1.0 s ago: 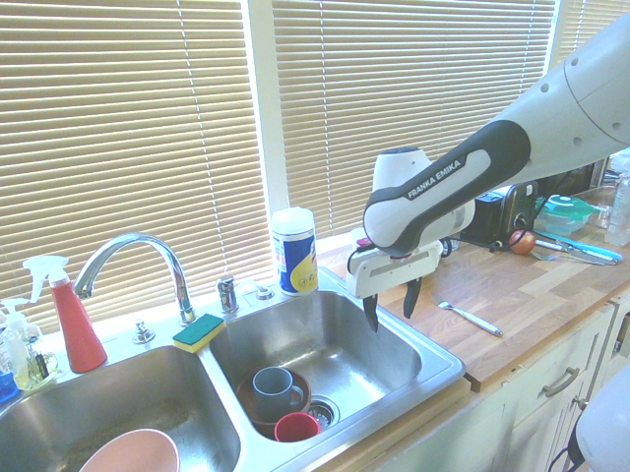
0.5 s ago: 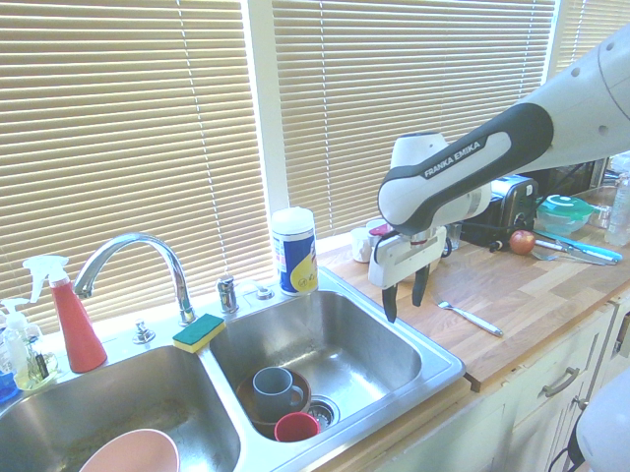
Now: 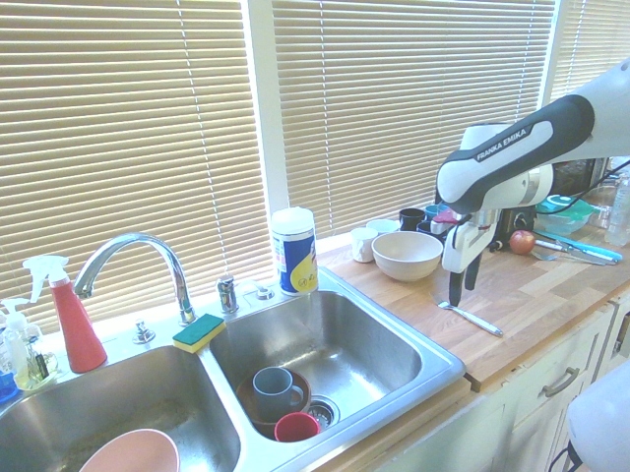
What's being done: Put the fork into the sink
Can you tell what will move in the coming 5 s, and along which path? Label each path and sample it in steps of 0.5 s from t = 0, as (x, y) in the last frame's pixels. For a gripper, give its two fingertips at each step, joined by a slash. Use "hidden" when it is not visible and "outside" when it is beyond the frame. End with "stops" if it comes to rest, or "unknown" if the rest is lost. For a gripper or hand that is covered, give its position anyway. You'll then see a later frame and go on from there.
silver fork: (470, 318) (470, 318) (470, 318) (470, 318) (470, 318) (473, 317) (455, 296) (372, 299) (345, 327) (335, 361) (325, 396)
robot gripper with black fingers: (454, 307)/(470, 290) (466, 320)/(488, 307) (468, 324)/(488, 313) (469, 328)/(487, 318) (474, 327)/(484, 321) (480, 326)/(486, 322) (463, 305)/(470, 301) (382, 312)/(390, 308) (354, 340)/(362, 336) (341, 373)/(349, 368) (328, 405)/(335, 401)

